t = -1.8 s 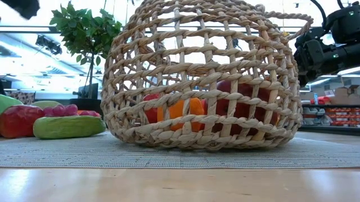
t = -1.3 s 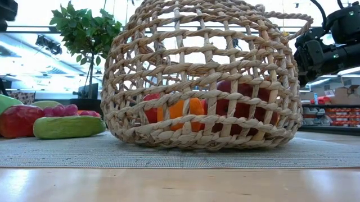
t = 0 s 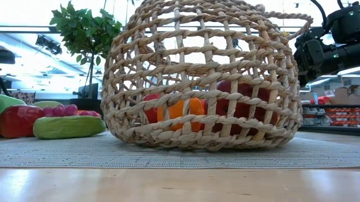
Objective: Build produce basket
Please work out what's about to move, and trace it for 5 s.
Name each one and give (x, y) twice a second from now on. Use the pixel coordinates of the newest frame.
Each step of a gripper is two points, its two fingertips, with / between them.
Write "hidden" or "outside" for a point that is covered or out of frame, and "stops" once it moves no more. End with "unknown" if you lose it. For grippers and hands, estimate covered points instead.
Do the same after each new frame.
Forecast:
dark red round fruit: hidden (1, 93) (37, 65) hidden hidden hidden (200, 19) (207, 14) hidden hidden hidden
robot's left gripper: outside outside (54, 54)/(16, 58) outside outside outside (200, 15)/outside (211, 18)/outside outside (209, 7)/outside (209, 7)/outside

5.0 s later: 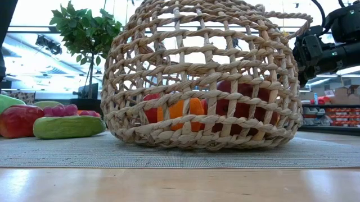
dark red round fruit: hidden (210, 8) (214, 33) (201, 57) (195, 64) (196, 64) (205, 59) (211, 55) (213, 53) (202, 66) (178, 93)
bright red fruit: (161, 109) (161, 109) (161, 109) (161, 109) (161, 109) (161, 109) (161, 109) (161, 109) (161, 109) (156, 109) (144, 109)
robot's left gripper: (209, 7)/outside (209, 7)/outside (214, 25)/(209, 27) (207, 50)/(186, 61) (202, 60)/(179, 68) (200, 58)/(188, 63) (208, 50)/(207, 54) (210, 49)/(207, 53) (211, 45)/(207, 52) (211, 39)/(212, 48) (204, 9)/(212, 16)

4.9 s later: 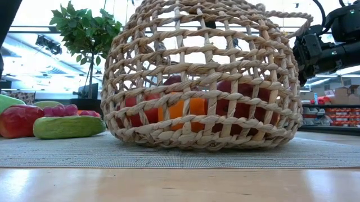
green pear: (4, 113) (4, 113) (4, 113) (4, 113) (4, 113) (4, 113) (5, 114) (7, 114) (8, 114) (14, 109) (41, 73)
bright red fruit: (145, 109) (141, 107) (137, 105) stops
robot's left gripper: (207, 20)/(211, 31) outside outside (76, 25)/(73, 23) (54, 63)/(55, 57) (35, 70)/(18, 71) (19, 89)/outside (17, 99)/outside (14, 110)/outside (13, 112)/outside (48, 70)/(27, 76)

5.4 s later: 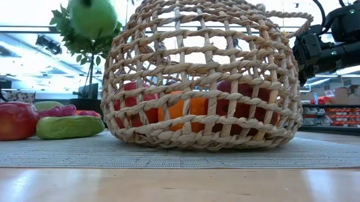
green pear: (92, 16) hidden hidden hidden hidden hidden (211, 49) (201, 60) (192, 68) (192, 73) (194, 85)
robot's left gripper: (88, 24)/(85, 11) outside outside outside outside (203, 13)/(208, 23) (212, 38)/(202, 56) (197, 59)/(189, 70) (187, 64)/(181, 74) (186, 59)/(184, 70) (190, 16)/(197, 17)

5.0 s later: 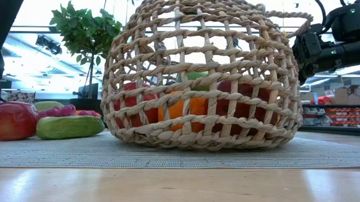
red-yellow apple: (15, 121) (15, 121) (15, 121) (15, 121) (15, 121) (15, 121) (14, 121) (30, 108) (94, 25) hidden hidden
robot's left gripper: (189, 21)/(195, 23) outside outside (65, 39)/(71, 29) (26, 98)/outside (39, 116)/outside (42, 123)/outside (44, 115)/(2, 121) (103, 30)/(88, 19) outside outside

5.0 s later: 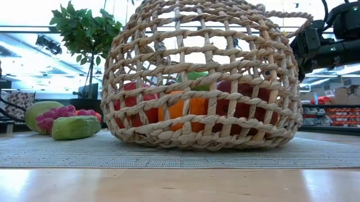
red-yellow apple: hidden hidden hidden hidden hidden hidden hidden hidden hidden (217, 48) (223, 71)
robot's left gripper: outside outside outside (224, 7)/(216, 16) outside/(212, 14) outside outside outside (214, 12)/(219, 9) (223, 48)/(212, 58) (224, 50)/(215, 65)

